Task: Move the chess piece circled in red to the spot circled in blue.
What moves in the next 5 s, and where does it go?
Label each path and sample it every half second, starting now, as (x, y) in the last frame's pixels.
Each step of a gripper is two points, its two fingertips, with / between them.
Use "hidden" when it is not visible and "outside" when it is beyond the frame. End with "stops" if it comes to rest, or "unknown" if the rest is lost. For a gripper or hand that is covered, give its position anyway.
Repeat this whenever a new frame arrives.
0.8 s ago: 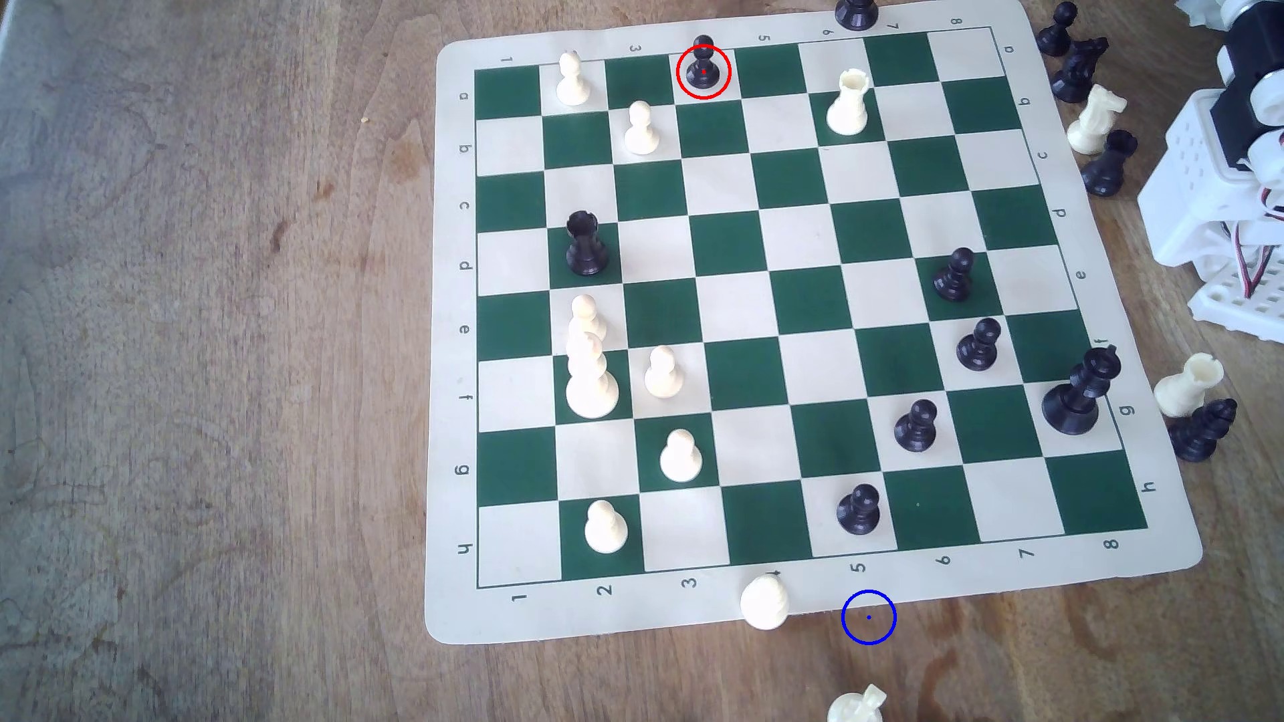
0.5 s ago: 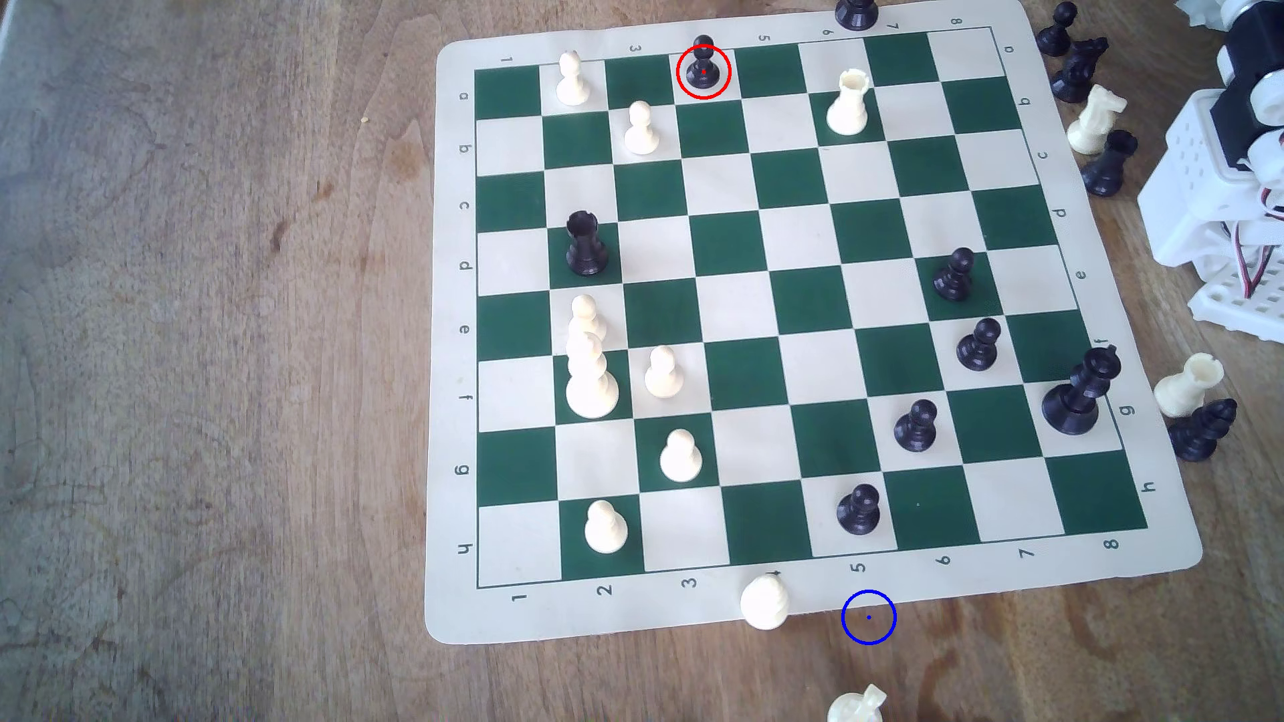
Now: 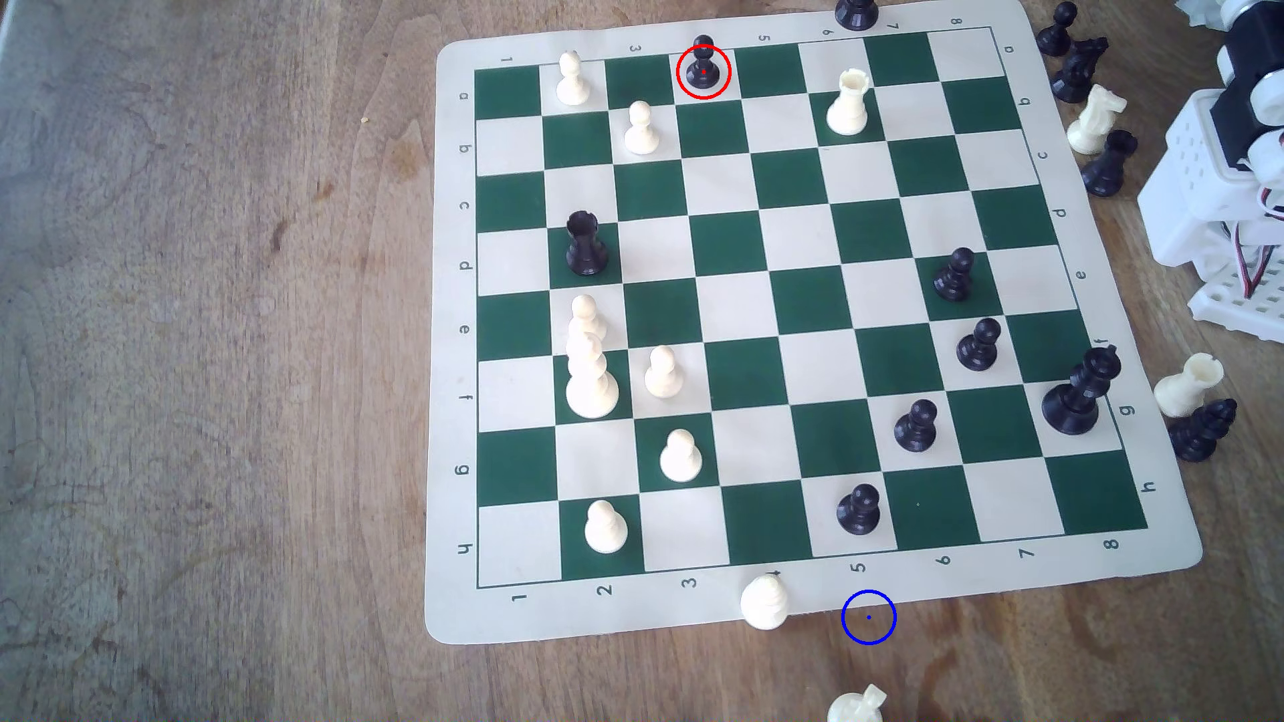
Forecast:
gripper: outside outside outside (881, 83)/(881, 83) (775, 8)/outside (723, 5)/outside (694, 22)/outside (692, 46)/(707, 22) (690, 51)/(705, 30) (689, 58)/(698, 42) (690, 58)/(695, 50)

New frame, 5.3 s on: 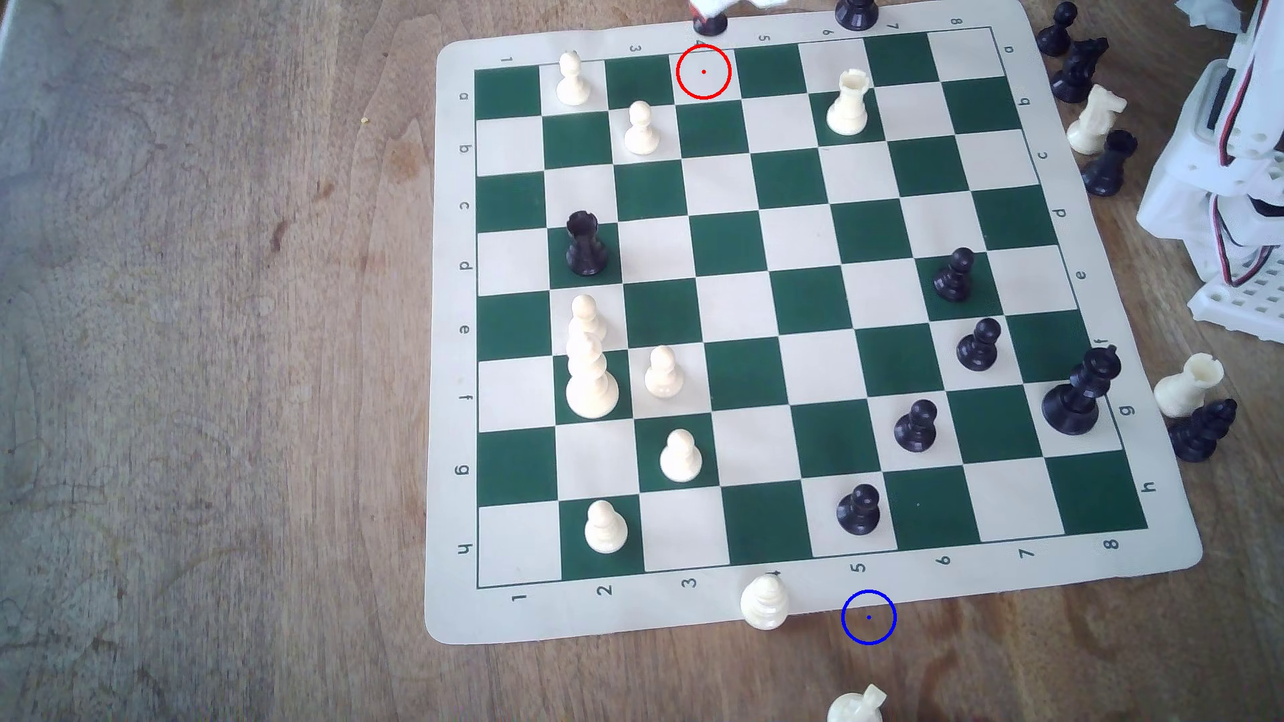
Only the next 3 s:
black pawn: (710, 12) (756, 44) (928, 306) (944, 516) (881, 596) (855, 606) (865, 612)
gripper: outside (756, 41)/(759, 31) (996, 350)/(988, 337) (928, 545)/(919, 532) (886, 624)/(877, 611) (860, 623)/(851, 611) (878, 624)/(854, 589)

